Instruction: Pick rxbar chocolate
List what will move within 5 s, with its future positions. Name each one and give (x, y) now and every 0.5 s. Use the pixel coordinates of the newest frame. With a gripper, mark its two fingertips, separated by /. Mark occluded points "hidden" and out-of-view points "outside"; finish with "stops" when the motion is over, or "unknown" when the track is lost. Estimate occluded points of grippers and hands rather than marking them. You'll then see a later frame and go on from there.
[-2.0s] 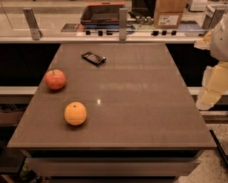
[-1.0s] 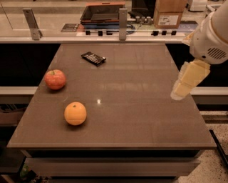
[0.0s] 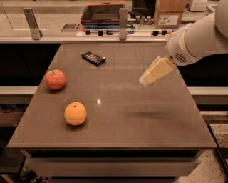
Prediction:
robot gripper: (142, 82)/(166, 37) (123, 78)/(149, 39) (112, 76)/(138, 40) (108, 73)/(133, 39) (102, 70)/(128, 37) (97, 67)/(123, 37) (90, 65)/(116, 39) (87, 65)/(113, 41) (86, 66)/(111, 44) (84, 67)/(109, 46) (85, 67)/(108, 47)

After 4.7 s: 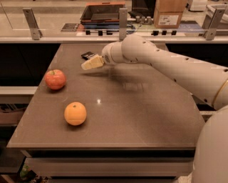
black chocolate RXBAR: (94, 59) (94, 59) (94, 59) (94, 59) (94, 59) (91, 61) (90, 61) (92, 58) (97, 49) (97, 42) (98, 36)
robot gripper: (84, 67)/(108, 46) (86, 67)/(109, 47) (85, 68)/(108, 49) (85, 68)/(105, 52) (85, 67)/(100, 53) (86, 64)/(94, 56) (87, 64)/(92, 57) (89, 61)/(94, 54) (94, 52)/(99, 45) (95, 45)/(101, 38) (97, 39)/(102, 31)

